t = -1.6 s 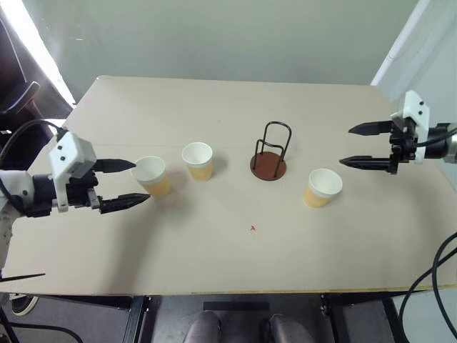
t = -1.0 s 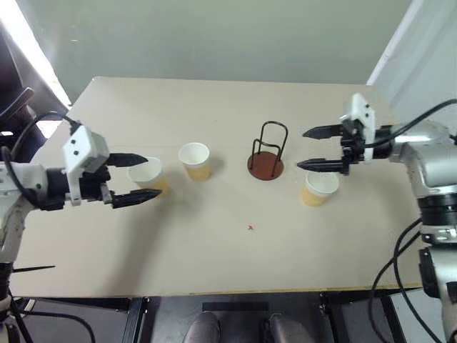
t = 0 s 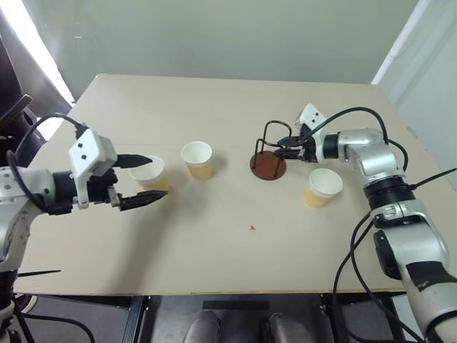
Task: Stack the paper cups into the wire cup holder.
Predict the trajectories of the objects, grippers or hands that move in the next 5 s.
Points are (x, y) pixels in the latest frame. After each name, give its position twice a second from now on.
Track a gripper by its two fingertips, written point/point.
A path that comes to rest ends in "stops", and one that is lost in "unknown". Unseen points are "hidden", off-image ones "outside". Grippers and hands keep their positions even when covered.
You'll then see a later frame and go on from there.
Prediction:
wire cup holder with wooden base: (269, 153) (261, 177) (254, 201) (250, 214) stops
yellow and white paper cup: (321, 188) hidden hidden hidden (321, 188) (321, 188) (321, 188) (320, 178) (302, 166) (261, 174) (254, 210)
left gripper: (153, 160)/(168, 192) (163, 175)/(172, 210) (173, 190)/(176, 227) (177, 193)/(178, 231) (177, 185)/(178, 223) (179, 174)/(183, 211) (181, 172)/(187, 209) stops
right gripper: (276, 142)/(273, 152) (270, 169)/(269, 178) (264, 196)/(264, 204) (261, 209)/(265, 223) (264, 207)/(275, 237) (288, 185)/(299, 221) (314, 178)/(318, 207) (319, 178)/(316, 197) (311, 168)/(301, 184) (276, 172)/(265, 194) (261, 191)/(272, 212)

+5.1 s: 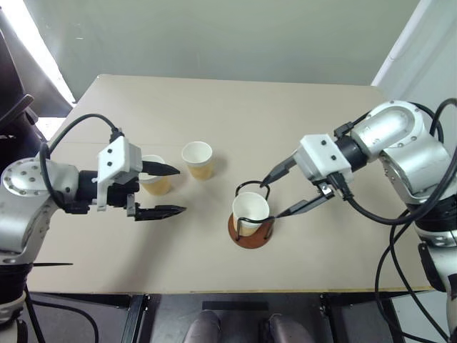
yellow and white paper cup: (250, 214) (253, 213) (257, 212) (259, 212) (259, 212) (259, 212) (259, 212) (259, 212) (259, 212) (255, 212) (253, 212)
yellow and white paper cup: (197, 161) (202, 160) (204, 159) (205, 159) (207, 155) (227, 151) (257, 162) (259, 188) (260, 207) (255, 208) (253, 209)
yellow and white paper cup: (151, 176) (156, 174) (159, 173) (159, 173) (159, 173) (160, 173) (161, 173) (161, 173) (161, 173) (156, 174) (155, 174)
left gripper: (181, 172)/(187, 208) (178, 145)/(184, 180) (189, 140)/(188, 173) (203, 153)/(200, 169) (207, 156)/(206, 161) (220, 153)/(220, 158) (242, 164)/(242, 170) (249, 184)/(244, 192) (255, 189)/(243, 204) (195, 159)/(187, 192) (154, 169)/(153, 196)
right gripper: (259, 186)/(275, 217) (297, 146)/(301, 181) (310, 133)/(309, 169) (311, 135)/(308, 172) (313, 134)/(309, 171) (323, 136)/(320, 175) (344, 145)/(344, 188) (351, 148)/(353, 195) (349, 146)/(350, 193) (341, 140)/(343, 187) (333, 138)/(336, 183)

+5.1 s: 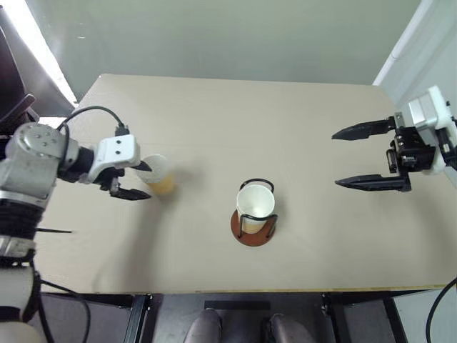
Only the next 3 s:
yellow and white paper cup: (155, 174) (153, 176) (171, 157) (251, 146) (250, 165) (248, 184) (253, 196)
left gripper: (152, 171)/(151, 197) (155, 177)/(157, 188) (166, 156)/(174, 166) (236, 146)/(243, 164) (241, 166)/(241, 182) (247, 186)/(239, 201) (252, 191)/(233, 214)
right gripper: (331, 138)/(334, 182) (331, 141)/(333, 185) (332, 140)/(333, 184) (346, 142)/(346, 187) (349, 143)/(348, 188) (352, 145)/(349, 189) (353, 145)/(350, 189)

